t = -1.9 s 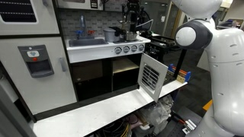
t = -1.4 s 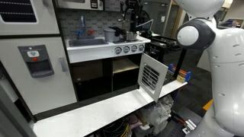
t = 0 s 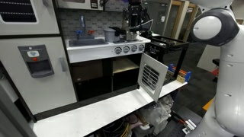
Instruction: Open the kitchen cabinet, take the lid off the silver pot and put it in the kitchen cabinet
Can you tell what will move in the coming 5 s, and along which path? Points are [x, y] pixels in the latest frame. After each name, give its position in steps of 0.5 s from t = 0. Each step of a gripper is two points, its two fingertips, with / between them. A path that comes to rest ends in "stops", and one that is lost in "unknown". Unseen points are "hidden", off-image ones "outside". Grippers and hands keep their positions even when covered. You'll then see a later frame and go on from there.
silver pot lid: [132, 28] [133, 35] [136, 45] [139, 54] [140, 60] [141, 62] [140, 63] [139, 63] [139, 67] [140, 72] [140, 77]
gripper: [130, 27]/[140, 27] [133, 35]/[143, 34] [136, 44]/[146, 43] [140, 54]/[151, 53] [143, 60]/[153, 59] [142, 63]/[151, 62] [139, 63]/[149, 62] [139, 63]/[149, 62] [139, 63]/[149, 63] [140, 66]/[150, 65] [141, 76]/[151, 74]

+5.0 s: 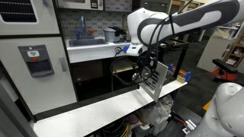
silver pot lid: [140, 77] [140, 84] [139, 89] [141, 89] [142, 88] [139, 85] [138, 84] [138, 84] [138, 84] [139, 85] [138, 89]
gripper: [141, 76]/[151, 74] [140, 84]/[150, 81] [139, 89]/[148, 88] [141, 89]/[150, 87] [141, 87]/[150, 87] [138, 85]/[146, 86] [137, 84]/[146, 85] [137, 84]/[146, 85] [137, 84]/[146, 85] [139, 86]/[147, 85] [138, 89]/[145, 87]

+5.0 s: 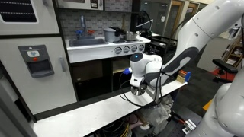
silver pot lid: [138, 89] [136, 92] [134, 88] [133, 87] [132, 86] [131, 84] [130, 83] [130, 83] [128, 83] [126, 83] [124, 82]
gripper: [138, 89]/[145, 87] [136, 92]/[142, 86] [134, 88]/[138, 82] [134, 85]/[136, 79] [133, 84]/[136, 77] [132, 81]/[135, 75] [132, 81]/[135, 75] [132, 81]/[135, 75] [129, 79]/[131, 73] [127, 81]/[128, 75] [125, 81]/[126, 75]

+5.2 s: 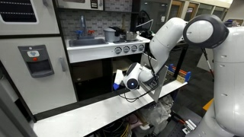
gripper: [125, 81]/[126, 74] [124, 80]/[125, 74] [124, 80]/[125, 74] [124, 80]/[125, 74] [124, 80]/[125, 74] [124, 80]/[125, 74] [123, 82]/[125, 73] [123, 82]/[125, 73] [123, 81]/[125, 73] [121, 82]/[123, 73] [118, 84]/[121, 75]

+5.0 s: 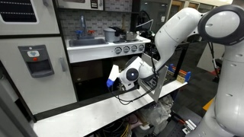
gripper: [118, 84]/[121, 75] [115, 92]/[119, 83] [123, 103]/[125, 93] [131, 105]/[133, 96] [134, 103]/[136, 94] [134, 102]/[135, 94] [132, 104]/[133, 95] [130, 101]/[131, 92] [127, 100]/[128, 92] [126, 100]/[126, 91] [125, 99]/[125, 91]

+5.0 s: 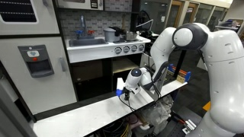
gripper: [125, 99]/[125, 91] [125, 97]/[125, 89] [124, 99]/[124, 90] [124, 102]/[123, 93] [125, 102]/[124, 93] [125, 101]/[124, 92] [124, 99]/[124, 90] [123, 97]/[123, 89] [122, 98]/[122, 89] [122, 95]/[122, 86] [119, 87]/[123, 78]

